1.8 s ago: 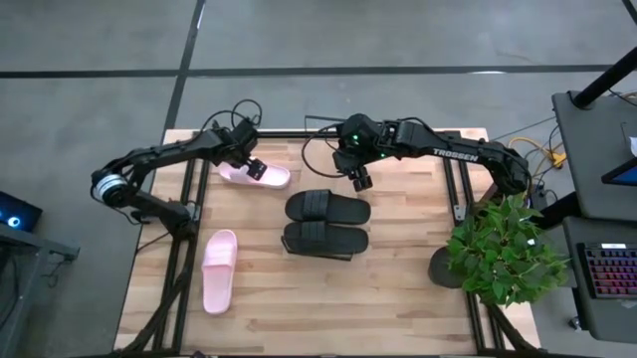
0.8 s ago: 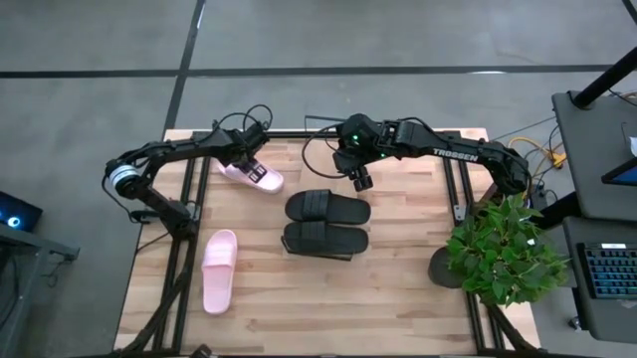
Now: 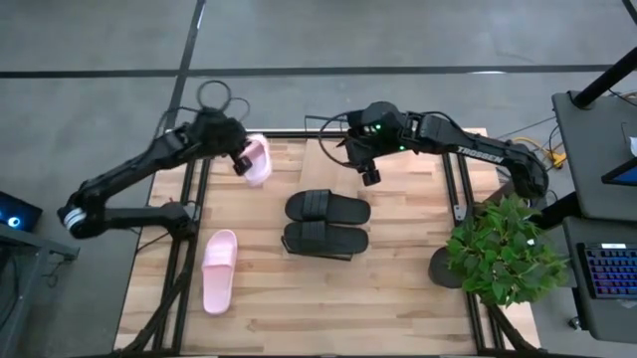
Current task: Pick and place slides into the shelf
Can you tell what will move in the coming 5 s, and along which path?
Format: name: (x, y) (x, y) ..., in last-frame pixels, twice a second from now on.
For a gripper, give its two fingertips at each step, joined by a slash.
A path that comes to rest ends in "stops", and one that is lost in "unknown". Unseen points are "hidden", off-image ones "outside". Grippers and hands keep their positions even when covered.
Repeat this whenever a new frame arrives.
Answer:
pink slide sandal: (255, 159) (258, 183) (266, 184) (267, 185) (270, 184) (272, 183) (276, 174) (288, 161) (305, 162) (322, 163) (334, 167)
robot's left gripper: (250, 142)/(250, 142) (260, 166)/(260, 166) (269, 168)/(269, 168) (268, 170)/(268, 170) (272, 169)/(272, 169) (274, 167)/(274, 167) (274, 159)/(272, 166) (260, 137)/(258, 160) (258, 139)/(256, 162) (264, 139)/(262, 161) (268, 139)/(265, 161)
robot's right gripper: (341, 163)/(337, 148) (333, 170)/(327, 155) (325, 181)/(317, 168) (314, 174)/(307, 161) (309, 175)/(303, 161) (308, 173)/(305, 167) (307, 166)/(307, 164) (327, 155)/(326, 153) (350, 161)/(349, 160) (357, 165)/(356, 164) (363, 172)/(362, 171)

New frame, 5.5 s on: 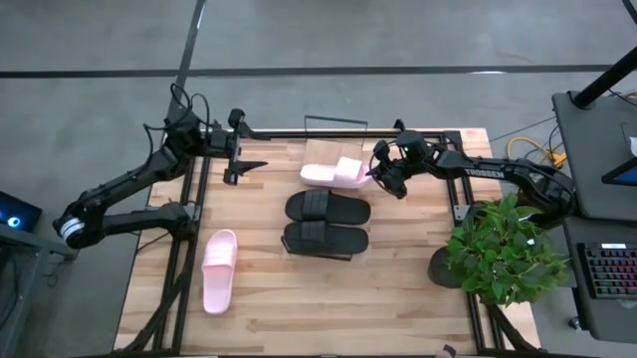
robot's left gripper: (270, 139)/(267, 161) (273, 140)/(270, 161) (273, 139)/(270, 160) (273, 139)/(270, 160) (273, 139)/(270, 160) (273, 140)/(270, 161) (271, 149)/(272, 164) (261, 183)/(263, 193) (240, 226)/(244, 237) (226, 237)/(231, 249) (225, 241)/(229, 253)
robot's right gripper: (367, 176)/(366, 175) (367, 177)/(365, 173) (369, 181)/(367, 174) (372, 188)/(370, 177) (369, 185)/(366, 174) (361, 188)/(357, 178) (350, 167)/(350, 156) (350, 162)/(350, 152) (350, 162)/(350, 152) (352, 165)/(351, 157) (352, 167)/(351, 159)

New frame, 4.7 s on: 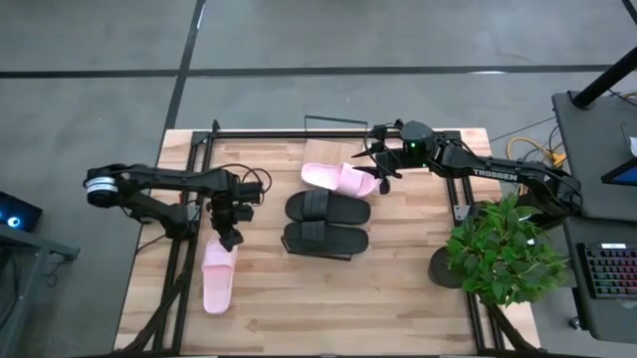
pink slide sandal: (219, 271) (219, 272) (219, 277) (221, 270) (227, 247) (236, 220) (248, 187) (259, 153) (279, 143) (300, 139) (318, 134)
robot's left gripper: (226, 239)/(230, 250) (223, 246)/(227, 255) (226, 254)/(226, 255) (224, 254)/(224, 255) (226, 242)/(226, 242) (231, 211)/(231, 211) (230, 183)/(230, 183) (240, 151)/(240, 151) (259, 127)/(259, 127) (281, 130)/(281, 130) (298, 131)/(298, 131)
robot's right gripper: (352, 167)/(351, 158) (352, 167)/(351, 159) (352, 167)/(351, 159) (352, 167)/(351, 159) (352, 166)/(351, 159) (352, 166)/(352, 159) (352, 162)/(352, 156) (354, 156)/(354, 150) (356, 161)/(356, 149) (361, 143)/(361, 120) (360, 144)/(360, 122)

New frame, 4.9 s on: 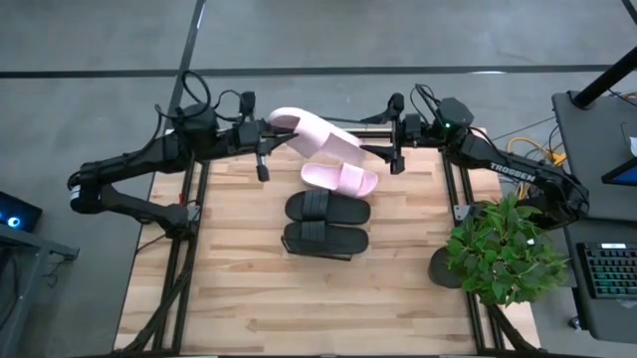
pink slide sandal: (317, 135) (324, 131) (332, 127) (332, 133) (330, 142) (328, 151) (324, 153) (319, 154) (311, 147) (287, 108) (291, 115)
robot's left gripper: (295, 130)/(295, 130) (305, 128)/(305, 128) (310, 131)/(310, 131) (298, 136)/(298, 141) (293, 141)/(294, 160) (295, 147)/(295, 165) (297, 148)/(296, 163) (301, 151)/(301, 153) (288, 144)/(288, 147) (279, 116)/(280, 119) (292, 120)/(293, 123)
robot's right gripper: (360, 144)/(360, 122) (359, 144)/(359, 122) (359, 135)/(360, 124) (363, 138)/(363, 135) (368, 144)/(368, 141) (360, 147)/(360, 144) (355, 147)/(355, 144) (352, 148)/(352, 141) (362, 138)/(362, 122) (338, 143)/(338, 126) (334, 140)/(334, 121)

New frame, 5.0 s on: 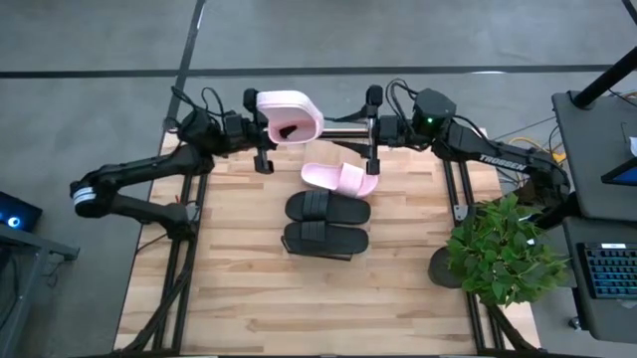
pink slide sandal: (291, 115) (303, 120) (315, 121) (320, 117) (320, 101) (321, 101) (321, 100) (323, 101) (319, 99) (317, 99) (309, 103)
robot's left gripper: (292, 120)/(293, 123) (307, 120)/(307, 123) (322, 122)/(322, 125) (321, 122)/(321, 131) (296, 130)/(296, 144) (305, 131)/(305, 145) (318, 120)/(320, 133) (312, 116)/(314, 129) (322, 116)/(324, 129) (321, 118)/(321, 118) (307, 105)/(307, 106)
robot's right gripper: (334, 140)/(334, 121) (335, 135)/(335, 117) (334, 133)/(335, 116) (335, 122)/(335, 120) (350, 109)/(350, 107) (352, 111)/(352, 109) (348, 114)/(349, 112) (351, 113)/(352, 112) (346, 116)/(347, 114) (345, 117)/(347, 110) (343, 137)/(343, 124)

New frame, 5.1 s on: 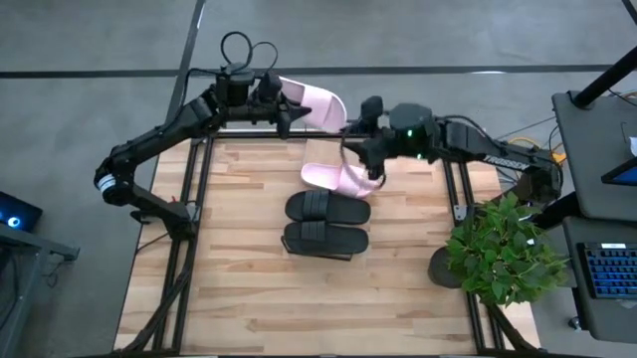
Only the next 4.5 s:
pink slide sandal: (308, 103) (308, 105) (308, 108) (308, 114) (312, 120) (321, 129) (326, 139) (332, 129) (337, 119) (336, 114)
robot's left gripper: (308, 108)/(308, 108) (307, 109)/(307, 109) (307, 112)/(307, 112) (308, 117)/(308, 118) (307, 120)/(307, 124) (289, 106)/(289, 120) (289, 121)/(288, 135) (290, 116)/(289, 131) stops
robot's right gripper: (343, 142)/(341, 130) (349, 141)/(346, 132) (338, 140)/(331, 128) (337, 135)/(332, 126) (334, 135)/(334, 133) (346, 137)/(346, 136) (354, 140)/(353, 139) (366, 130)/(365, 129) (366, 123)/(366, 122) (367, 118)/(367, 116)

